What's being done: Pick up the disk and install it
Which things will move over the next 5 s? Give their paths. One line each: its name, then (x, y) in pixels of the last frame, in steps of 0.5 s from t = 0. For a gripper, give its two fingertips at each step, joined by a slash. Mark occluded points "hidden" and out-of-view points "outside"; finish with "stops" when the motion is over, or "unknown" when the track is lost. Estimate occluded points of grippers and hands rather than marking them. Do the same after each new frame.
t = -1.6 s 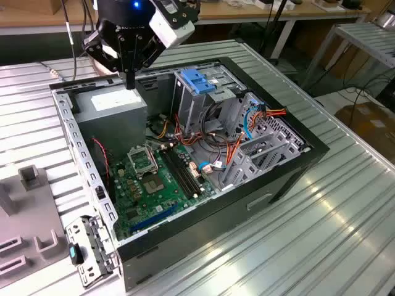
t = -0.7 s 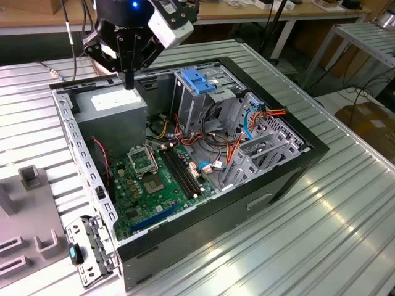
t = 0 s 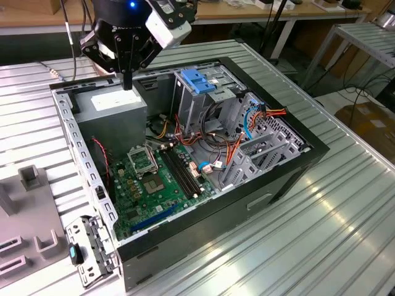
gripper: (129, 89)/(128, 89) (127, 89)/(127, 89) (127, 89)/(126, 90) (126, 90)/(125, 90) (125, 90)/(125, 90) (124, 90)/(124, 90) (123, 90)/(123, 90) (122, 90)/(122, 90) stops

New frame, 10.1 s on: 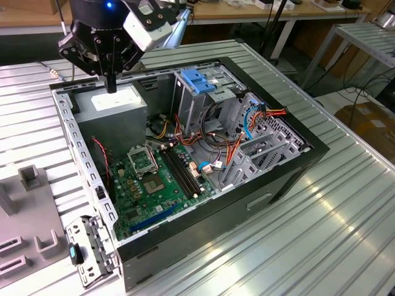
gripper: (113, 92)/(113, 92) (112, 92)/(112, 93) (111, 93)/(111, 93) (111, 93)/(110, 93) (110, 93)/(109, 93) (109, 93)/(108, 93) (108, 93)/(107, 94) (107, 94)/(106, 94) (106, 94)/(105, 94) stops

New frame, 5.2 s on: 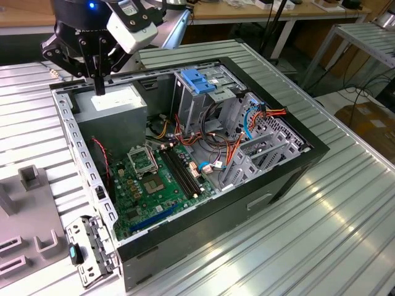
gripper: (102, 95)/(102, 95) (100, 95)/(100, 95) (98, 95)/(98, 96) (97, 96)/(96, 96) (95, 96)/(94, 96) (92, 97)/(92, 97) (90, 97)/(90, 97) (88, 98)/(88, 98) (86, 98)/(86, 98) (84, 99)/(83, 99) (81, 99)/(81, 99)

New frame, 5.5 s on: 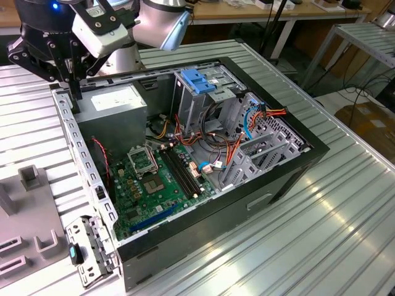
gripper: (78, 100)/(78, 100) (75, 100)/(75, 100) (72, 101)/(72, 101) (69, 102)/(69, 102) (66, 102)/(66, 102) (63, 103)/(63, 103) (61, 103)/(60, 103) (58, 104)/(58, 104) (55, 105)/(55, 105) (53, 105)/(52, 105) (50, 106)/(49, 106)

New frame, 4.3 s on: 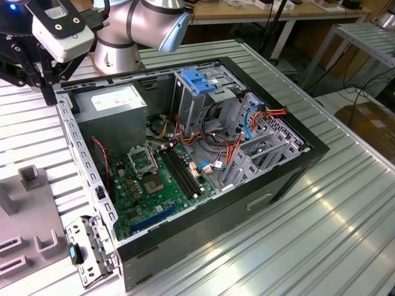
gripper: (54, 105)/(53, 105) (51, 105)/(51, 106) (48, 106)/(48, 106) (45, 107)/(44, 107) (42, 107)/(41, 108) (38, 108)/(38, 108) (35, 109)/(35, 109) (32, 109)/(32, 110) (29, 110)/(28, 110) (25, 111)/(25, 111) (22, 112)/(21, 112)

